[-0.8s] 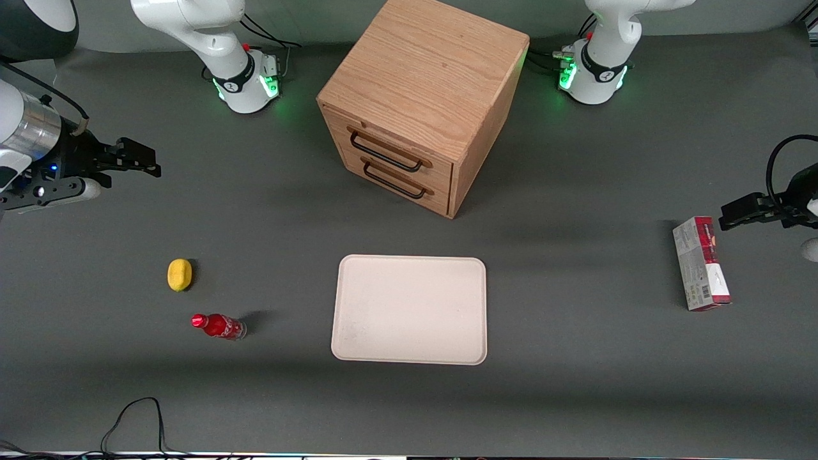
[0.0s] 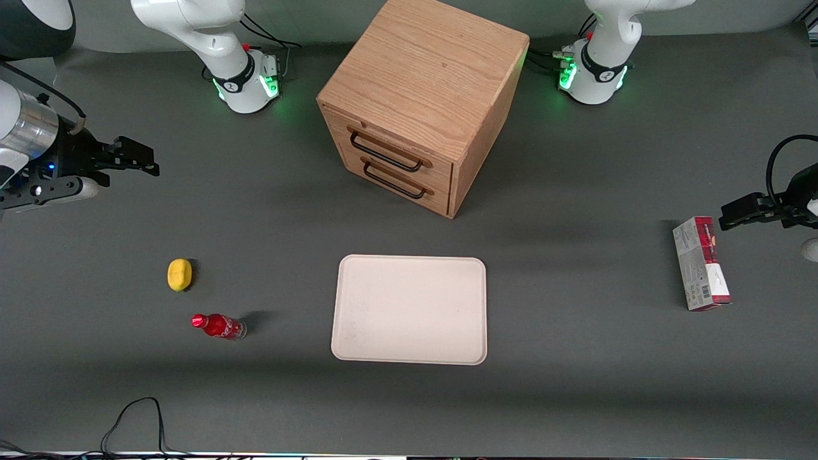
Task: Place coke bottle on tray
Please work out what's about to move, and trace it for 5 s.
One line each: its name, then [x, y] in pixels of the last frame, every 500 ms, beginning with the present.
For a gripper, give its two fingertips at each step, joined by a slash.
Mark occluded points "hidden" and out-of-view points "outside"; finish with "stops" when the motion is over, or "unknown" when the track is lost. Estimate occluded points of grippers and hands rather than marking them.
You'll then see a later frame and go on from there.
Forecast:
red coke bottle: [220, 326] [220, 326] [220, 326] [220, 326] [220, 326] [220, 326] [220, 326] [220, 326] [220, 326] [213, 317] [186, 285]
gripper: [111, 181]/[157, 172] [109, 185]/[155, 176] [112, 239]/[158, 230] [144, 314]/[187, 307] [162, 324]/[203, 317] [182, 331]/[221, 323] [189, 325]/[226, 317] [186, 324]/[221, 316] [192, 323]/[215, 318] [197, 322]/[209, 319] [177, 301]/[190, 298]

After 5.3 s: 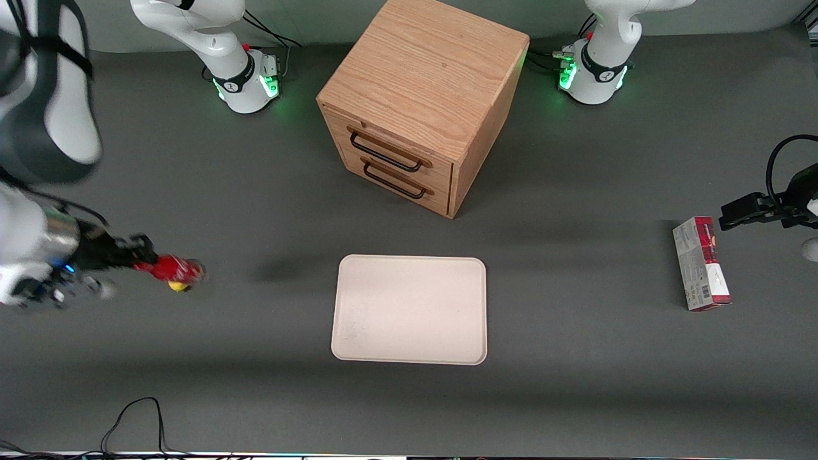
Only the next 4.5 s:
red coke bottle: [173, 268] [222, 284] [272, 299] [315, 313] [325, 318] [336, 324] [344, 328] stops
gripper: [142, 264]/[157, 261] [109, 205]/[125, 201] [187, 251]/[202, 250] [306, 308]/[320, 309] [323, 317]/[336, 318] [326, 320]/[339, 321] [315, 321]/[344, 323] [281, 307]/[322, 310] [154, 234]/[199, 229] [123, 184]/[167, 175]

